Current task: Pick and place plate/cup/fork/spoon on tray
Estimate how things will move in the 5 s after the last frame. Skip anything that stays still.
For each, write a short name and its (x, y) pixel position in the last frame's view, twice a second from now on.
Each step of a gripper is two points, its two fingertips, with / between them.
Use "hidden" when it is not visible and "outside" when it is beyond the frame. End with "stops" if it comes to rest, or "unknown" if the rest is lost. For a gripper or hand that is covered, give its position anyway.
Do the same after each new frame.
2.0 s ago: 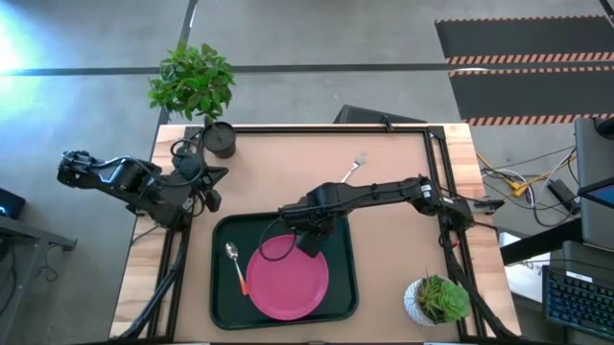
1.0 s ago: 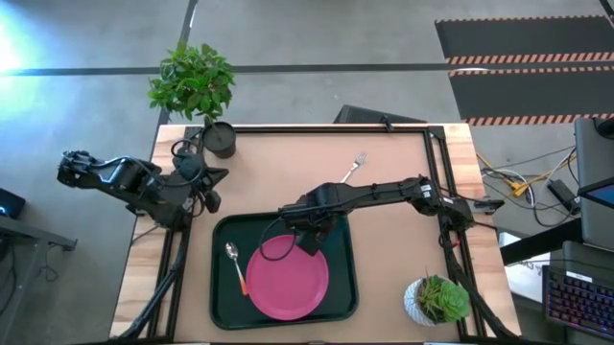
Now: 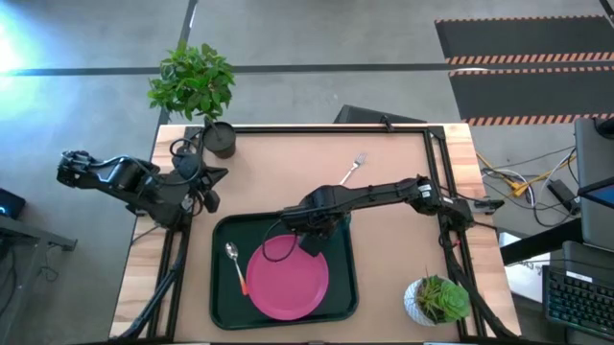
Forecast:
robot's left gripper: (227, 171)/(227, 171) (228, 172)/(228, 172) (229, 173)/(229, 173) (248, 195)/(248, 195) (261, 210)/(261, 210) (270, 207)/(270, 207) (216, 213)/(216, 213) (204, 235)/(204, 235) (196, 258)/(196, 258) (202, 269)/(202, 269) (219, 277)/(219, 277)
robot's right gripper: (322, 230)/(323, 227) (312, 225)/(316, 221) (302, 221)/(305, 217) (291, 178)/(292, 176) (305, 173)/(305, 172) (306, 176)/(306, 175) (307, 177)/(307, 176) (307, 177)/(307, 176) (307, 177)/(307, 176) (308, 181)/(308, 179) (308, 183)/(308, 182)

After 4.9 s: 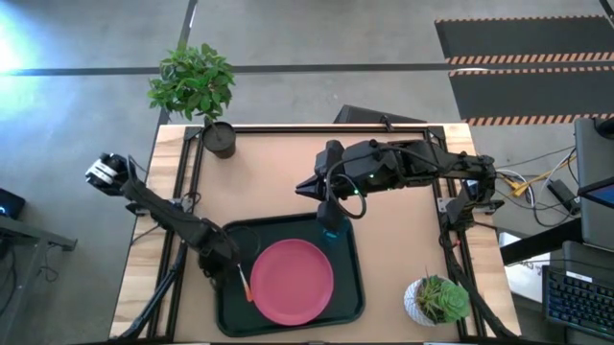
dark green tray: (290, 274) (310, 268) (322, 264) stops
pink plate: (292, 282) (312, 277) (326, 273) stops
orange-handled spoon: (242, 275) (263, 268) (277, 262) stops
translucent blue cup: (334, 226) (358, 223) (373, 221) stops
robot's left gripper: (214, 277)/(214, 277) (229, 273)/(229, 273) (254, 256)/(254, 256) (260, 222)/(260, 222) (295, 186)/(295, 186) (274, 195)/(274, 195) (295, 185)/(295, 185) (336, 185)/(336, 186) (340, 176)/(344, 182) (345, 175)/(349, 180) (346, 168)/(351, 177)
robot's right gripper: (308, 182)/(309, 180) (308, 186)/(309, 184) (309, 186)/(309, 185) (309, 185)/(310, 184) (314, 174)/(315, 173) (317, 206)/(317, 205) (318, 199)/(318, 198) (331, 190)/(331, 188) (361, 171)/(361, 170) (359, 174)/(359, 172) (351, 179)/(351, 178)

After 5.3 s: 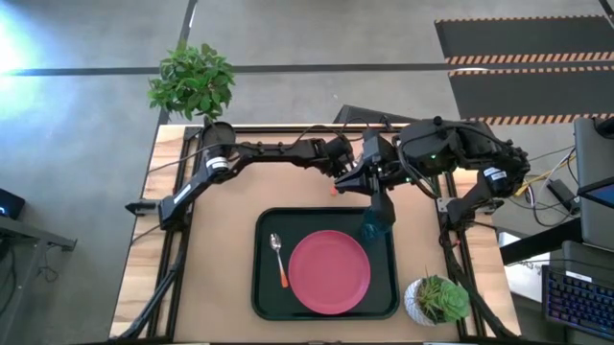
orange-handled fork: (348, 174) (349, 175) (348, 174) (344, 176) (325, 175) (297, 175) (271, 196) (263, 226) (266, 257) (270, 277) (274, 275)
robot's left gripper: (345, 167)/(350, 176) (346, 177)/(351, 185) (345, 181)/(345, 181) (341, 185)/(341, 185) (325, 181)/(325, 181) (296, 175)/(296, 175) (258, 200)/(259, 200) (266, 230)/(266, 230) (272, 262)/(272, 262) (267, 284)/(267, 284) (275, 280)/(275, 280)
robot's right gripper: (350, 177)/(349, 176) (349, 177)/(349, 176) (350, 180)/(349, 178) (354, 189)/(354, 188) (356, 194)/(356, 192) stops

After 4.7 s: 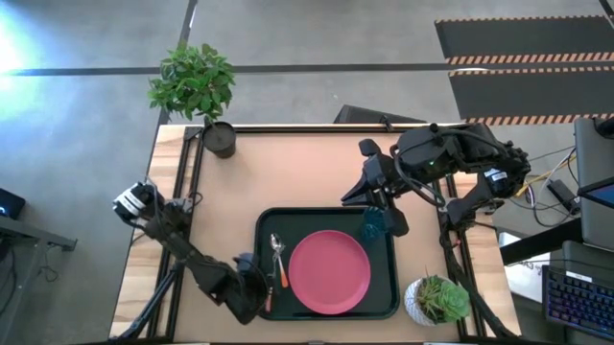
orange-handled fork: (272, 282) (275, 271) (275, 265) (274, 260) stops
robot's left gripper: (273, 284)/(273, 284) (275, 278)/(275, 278) (274, 265)/(274, 265) (271, 262)/(271, 262) (267, 244)/(267, 244) (280, 219)/(280, 219) (284, 210)/(284, 210) (281, 212)/(281, 212) (284, 215)/(284, 215) (283, 221)/(283, 221) (287, 226)/(287, 226)

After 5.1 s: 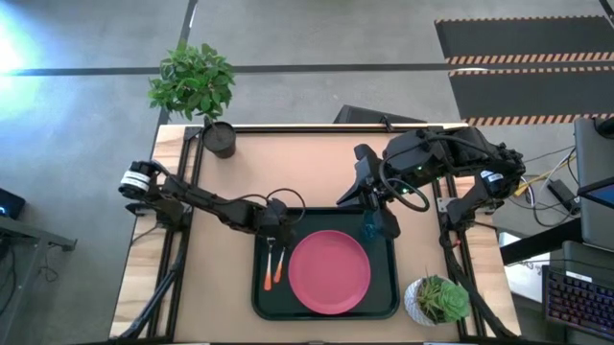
robot's left gripper: (286, 227)/(286, 227) (289, 224)/(289, 224) (297, 227)/(297, 227) (298, 231)/(298, 231) (287, 232)/(287, 232) (290, 229)/(290, 229) (277, 226)/(277, 226) (273, 236)/(273, 236) (286, 248)/(286, 248) (282, 256)/(282, 256) (282, 258)/(282, 258)

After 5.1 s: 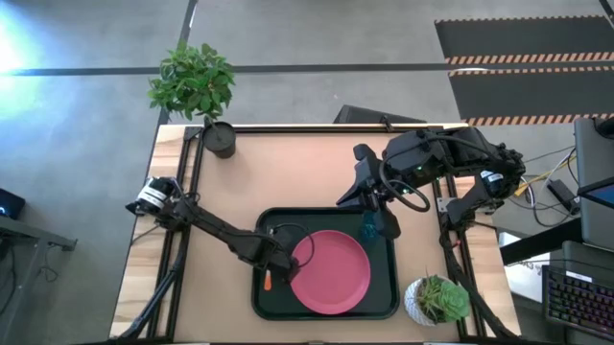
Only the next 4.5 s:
robot's left gripper: (283, 258)/(283, 258) (286, 258)/(286, 258) (280, 257)/(280, 257) (284, 248)/(284, 248) (280, 211)/(280, 211) (278, 215)/(278, 215) (307, 224)/(307, 224) (308, 242)/(308, 242) (316, 247)/(316, 247) (318, 253)/(318, 253)

